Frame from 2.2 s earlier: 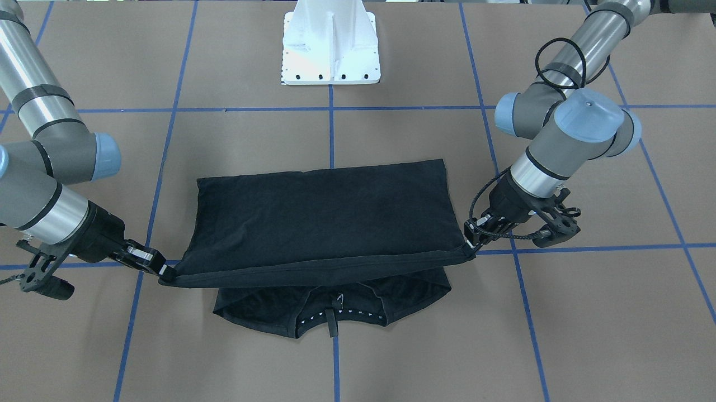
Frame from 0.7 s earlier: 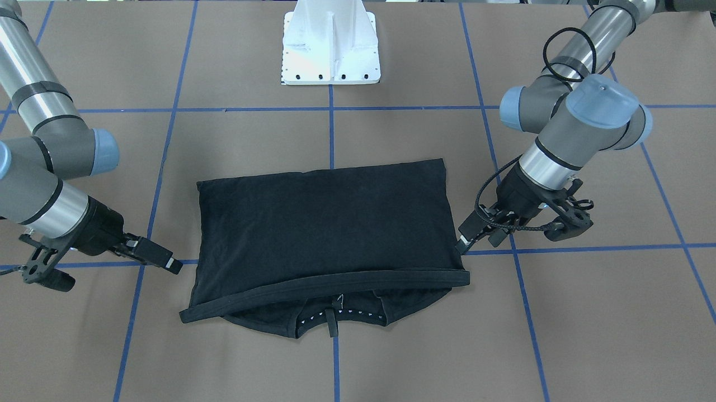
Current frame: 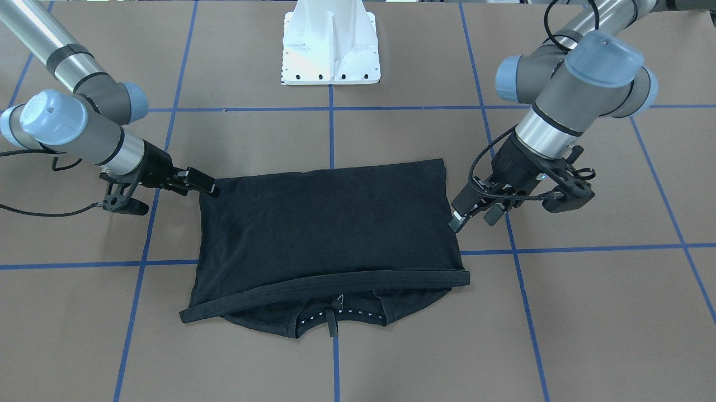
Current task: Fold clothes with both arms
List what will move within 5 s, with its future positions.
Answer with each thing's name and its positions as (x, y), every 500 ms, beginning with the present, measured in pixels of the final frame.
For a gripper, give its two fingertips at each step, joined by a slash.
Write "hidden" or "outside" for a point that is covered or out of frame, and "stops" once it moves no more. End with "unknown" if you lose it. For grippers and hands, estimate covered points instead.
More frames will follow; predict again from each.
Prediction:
black T-shirt: (328, 243) (328, 243) (328, 243) (329, 242) (330, 223) (332, 201) (334, 183) stops
robot's left gripper: (487, 224)/(454, 230) (486, 222)/(454, 228) (486, 222)/(454, 228) (487, 222)/(455, 228) (489, 218)/(456, 223) (493, 211)/(461, 216) (491, 210)/(460, 215) (467, 193)/(435, 197) (472, 190)/(442, 196) (483, 198)/(454, 206) (480, 195)/(451, 204)
robot's right gripper: (218, 195)/(189, 193) (223, 186)/(194, 184) (222, 186)/(202, 185) (219, 176)/(219, 176) (245, 117)/(244, 117) (292, 67)/(291, 67) (305, 54)/(303, 55) (297, 87)/(274, 94) (270, 117)/(241, 126) (263, 122)/(235, 130) (259, 126)/(231, 133)

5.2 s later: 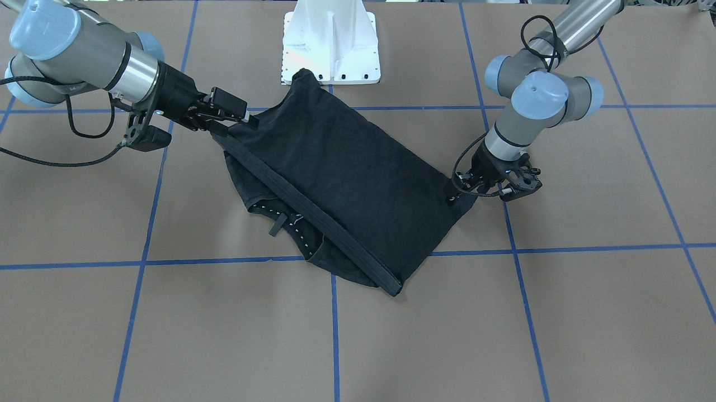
black T-shirt: (336, 185) (336, 185) (337, 188) (340, 197) (342, 207) (338, 221) (338, 231) (340, 238) stops
robot's left gripper: (478, 195)/(449, 204) (473, 199)/(450, 206) (459, 201)/(458, 201) (464, 218)/(463, 219) (448, 258)/(448, 258) (421, 295)/(420, 295) (406, 323)/(406, 324) (410, 333)/(409, 334) (429, 342)/(412, 348) (455, 332)/(416, 343) (480, 276)/(442, 280)
robot's right gripper: (257, 126)/(229, 134) (255, 127)/(227, 134) (252, 128)/(224, 134) (248, 132)/(220, 137) (242, 136)/(214, 141) (224, 142)/(198, 145) (216, 145)/(190, 147) (211, 144)/(186, 146) (211, 144)/(186, 146) (210, 143)/(184, 146) (228, 146)/(200, 152)

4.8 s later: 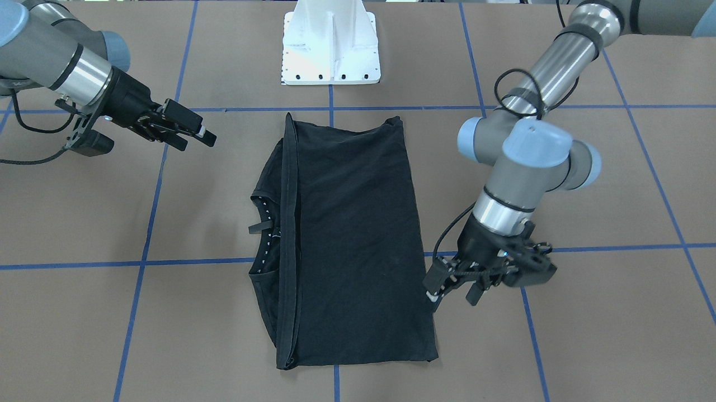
robot's left gripper: (468, 305)/(430, 311) (486, 255)/(449, 257) (494, 239)/(457, 241) (497, 236)/(461, 238) (496, 234)/(459, 235) (495, 233)/(459, 234) (494, 232)/(457, 233) (491, 231)/(455, 232) (487, 229)/(450, 228) stops
robot's right gripper: (215, 143)/(188, 148) (252, 148)/(219, 155) (299, 135)/(261, 143) (308, 126)/(272, 133) (303, 125)/(268, 132) (298, 126)/(264, 133) (296, 127)/(262, 133) (290, 129)/(256, 136) (280, 134)/(245, 140) (269, 138)/(233, 144) (275, 139)/(239, 145)

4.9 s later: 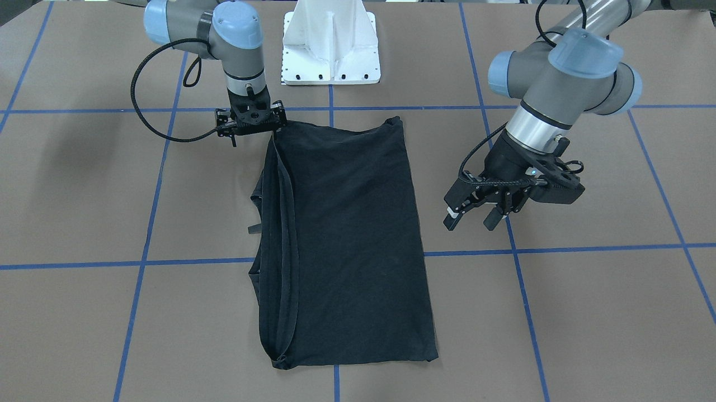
robot's right gripper: (273, 138)/(237, 145) (287, 145)/(249, 152) (291, 159)/(254, 167) (293, 169)/(256, 177) (287, 175)/(249, 182) (286, 176)/(249, 183) (291, 172)/(254, 179) (289, 172)/(252, 180) (279, 177)/(241, 185) (261, 184)/(222, 191) (269, 185)/(229, 194)

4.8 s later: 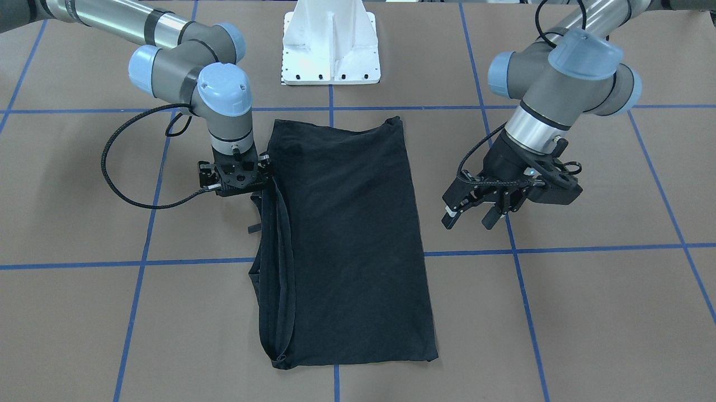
robot's left gripper: (484, 227)/(447, 227) (485, 228)/(448, 228) (485, 228)/(448, 228) (484, 228)/(448, 227) (484, 228)/(447, 228) (484, 228)/(447, 227) (483, 228)/(446, 227) (483, 228)/(446, 227) (483, 227)/(446, 226) (480, 222)/(442, 219) (476, 219)/(437, 214)
robot's right gripper: (259, 185)/(220, 192) (284, 188)/(244, 198) (299, 201)/(260, 211) (287, 205)/(249, 214) (281, 206)/(243, 214) (270, 210)/(231, 218) (263, 212)/(223, 219) (272, 217)/(231, 225) (286, 239)/(245, 248) (288, 249)/(247, 258) (283, 254)/(242, 263)

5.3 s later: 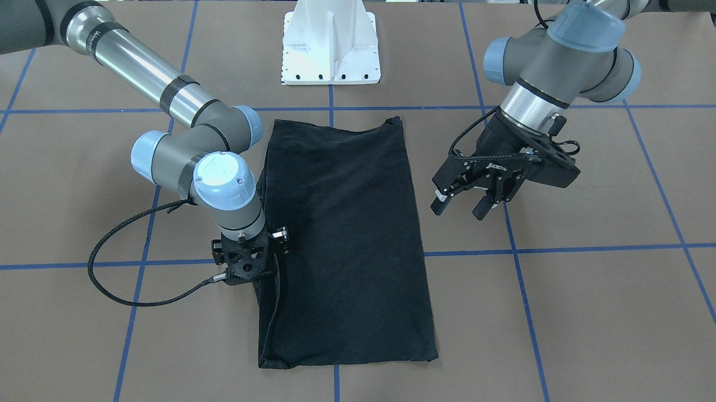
robot's left gripper: (475, 218)/(437, 213) (474, 218)/(436, 213) (472, 217)/(433, 212) (464, 213)/(425, 207) (420, 172)/(386, 167) (410, 135)/(384, 131) (410, 125)/(386, 122) (407, 124)/(383, 123) (405, 123)/(381, 124) (402, 125)/(381, 125) (398, 126)/(382, 126)
robot's right gripper: (280, 257)/(239, 265) (271, 263)/(230, 271) (263, 267)/(220, 276) (262, 264)/(219, 273) (256, 223)/(213, 231) (254, 177)/(214, 183) (249, 157)/(209, 163) stops

